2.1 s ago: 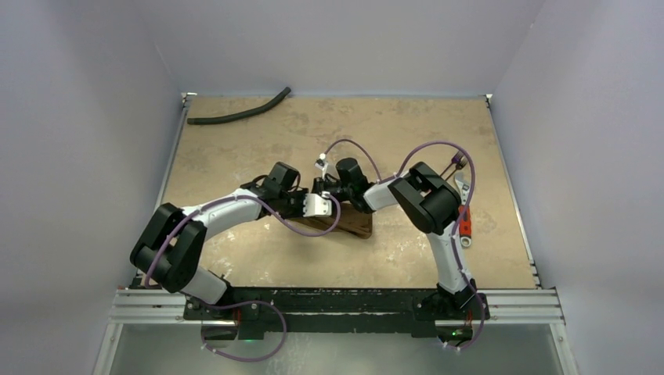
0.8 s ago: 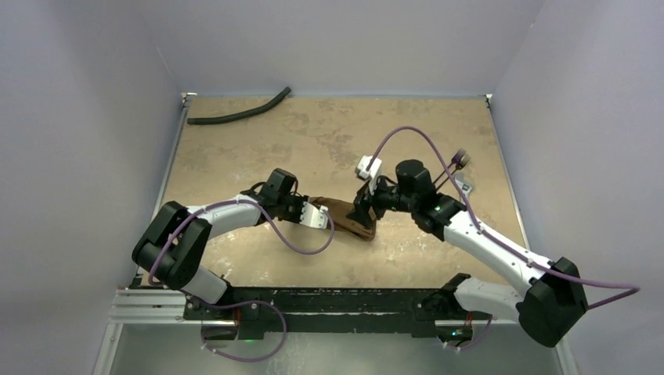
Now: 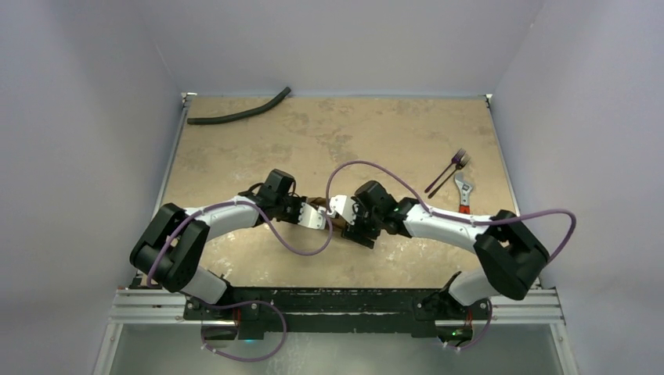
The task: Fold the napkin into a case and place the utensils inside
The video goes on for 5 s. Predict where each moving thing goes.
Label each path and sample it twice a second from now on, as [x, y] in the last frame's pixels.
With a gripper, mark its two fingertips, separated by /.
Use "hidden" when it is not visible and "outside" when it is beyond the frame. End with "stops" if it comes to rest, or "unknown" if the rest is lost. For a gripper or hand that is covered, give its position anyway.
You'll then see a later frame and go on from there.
brown cloth napkin: [330, 215] [323, 212] [315, 216] stops
left gripper: [300, 215]/[301, 210] [293, 216]/[294, 211] [286, 218]/[287, 213] [285, 218]/[286, 213] [287, 216]/[288, 210] [295, 216]/[297, 209] [309, 224]/[311, 218] [313, 223]/[314, 216] stops
right gripper: [345, 235]/[370, 246] [345, 224]/[357, 229] [343, 228]/[347, 229] [340, 231]/[344, 232] [340, 231]/[344, 232] [340, 231]/[344, 232] [340, 231]/[344, 232] [342, 226]/[346, 229] [345, 212]/[352, 220] [349, 214]/[355, 224] [350, 217]/[356, 227]

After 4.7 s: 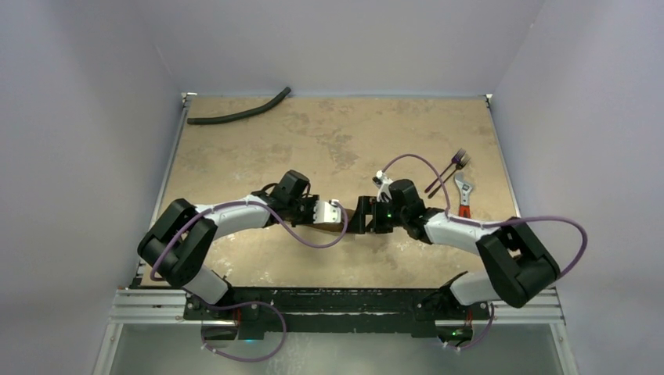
left gripper: [314, 222]/[315, 215] [314, 220]/[315, 214] [314, 219]/[315, 213] [313, 217]/[314, 211] [311, 216]/[312, 209] [308, 212]/[312, 207] [307, 211]/[313, 207] [306, 211]/[313, 207] [304, 210]/[312, 207] [303, 207]/[312, 205] [285, 200]/[296, 197]
right gripper: [351, 222]/[355, 232] [350, 213]/[357, 222] [350, 209]/[358, 218] [350, 214]/[355, 221] [350, 218]/[353, 225] [349, 217]/[352, 222] [352, 209]/[357, 217] [351, 209]/[363, 219] [344, 207]/[357, 216] [341, 204]/[349, 211] [345, 207]/[349, 210]

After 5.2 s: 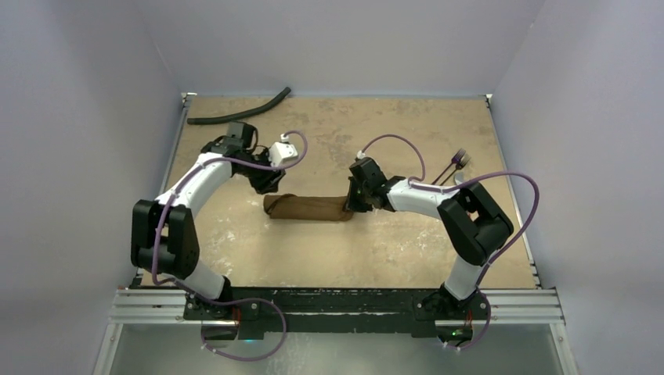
brown cloth napkin: [308, 208] [310, 208] [311, 208] [313, 208] [314, 206] [321, 217] [325, 225] [323, 224] [316, 221] [313, 222] [306, 222]
left gripper: [260, 193]/[276, 189] [250, 227]/[272, 182] [274, 230]/[283, 187] [285, 223]/[290, 195] [286, 212]/[289, 200] [283, 230]/[286, 225] [282, 242]/[286, 239] [281, 240]/[285, 238] [275, 236]/[279, 233] [270, 235]/[274, 233] [262, 230]/[266, 228]
right gripper: [347, 207]/[351, 210] [348, 205]/[352, 208] [348, 206]/[352, 209] [348, 206]/[352, 209] [347, 205]/[351, 208] [353, 195]/[361, 202] [359, 177]/[357, 195] [336, 166]/[329, 194] [340, 213]/[356, 224] [333, 220]/[349, 228] [322, 225]/[340, 230]

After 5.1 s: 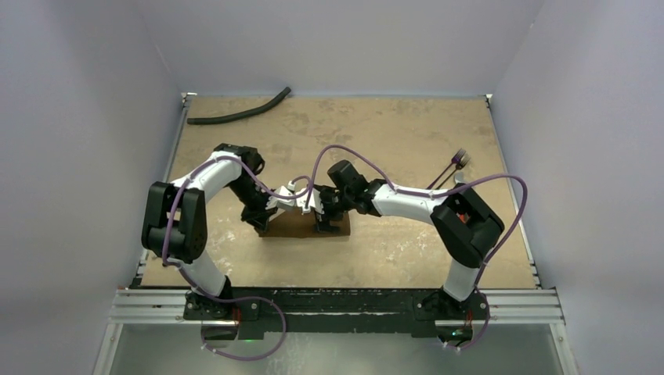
brown cloth napkin: [304, 222] [305, 229] [304, 233] [302, 241] [309, 236] [314, 228] [317, 227] stops
left gripper: [259, 229]/[264, 227] [259, 230]/[264, 228] [259, 232]/[264, 230] [259, 233]/[263, 231] [268, 236]/[272, 234] [271, 220]/[275, 218] [274, 211]/[282, 210] [276, 212]/[290, 206] [278, 217]/[298, 203] [279, 222]/[300, 213] [281, 225]/[305, 216]
right gripper: [320, 227]/[337, 231] [320, 244]/[338, 247] [321, 241]/[334, 246] [319, 250]/[327, 251] [326, 240]/[331, 241] [331, 232]/[335, 233] [330, 227]/[342, 222] [335, 231]/[345, 228] [341, 237]/[347, 240] [341, 241]/[348, 244] [327, 220]/[333, 223]

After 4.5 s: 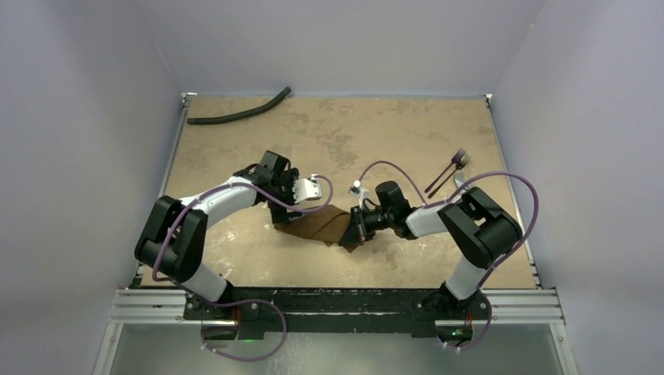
dark metal fork: [448, 177] [448, 177] [448, 177] [448, 177] [448, 177] [448, 177] [447, 176] [442, 176] [437, 181] [434, 187] [435, 187]
left gripper: [279, 223]/[300, 213] [281, 225]/[305, 216] [280, 226]/[306, 218] [280, 213]/[304, 205] [264, 162]/[291, 140] [271, 173]/[295, 148] [273, 176]/[297, 152] [275, 178]/[300, 155] stops
right gripper: [341, 241]/[348, 244] [326, 219]/[332, 222] [328, 226]/[335, 229] [327, 204]/[336, 208] [412, 134]/[428, 145] [452, 148]/[463, 161] [459, 154]/[467, 163] [458, 156]/[466, 165] [447, 159]/[458, 170] [436, 161]/[450, 173] [441, 158]/[455, 171]

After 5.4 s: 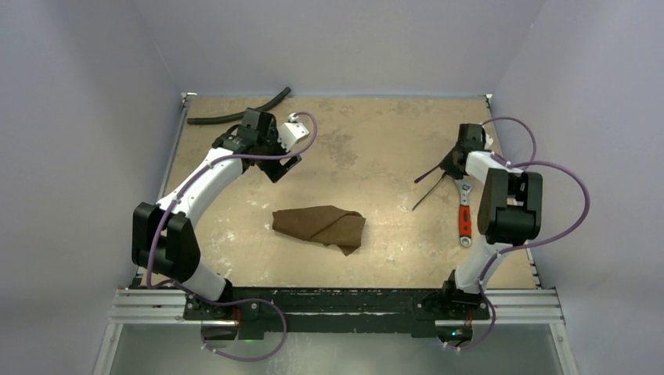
dark metal fork: [435, 186] [403, 167] [371, 148] [347, 138] [343, 137] [337, 148] [335, 180] [335, 206] stops
left gripper: [274, 182]/[300, 159] [298, 189]/[324, 167] [321, 196]/[347, 176] [334, 191]/[356, 176] [328, 155]/[334, 156] [305, 177]/[311, 173] [300, 200]/[305, 197] [296, 217]/[300, 214] [292, 218]/[299, 215] [287, 216]/[299, 214] [282, 214]/[300, 213]
right gripper: [443, 169]/[451, 176] [410, 150]/[417, 157] [377, 132]/[383, 137] [353, 122]/[359, 127] [355, 124]/[363, 131] [352, 145]/[367, 162] [370, 164]/[362, 180] [363, 186]/[359, 200] [362, 197]/[361, 211] [358, 203]/[360, 212] [356, 208]/[359, 212]

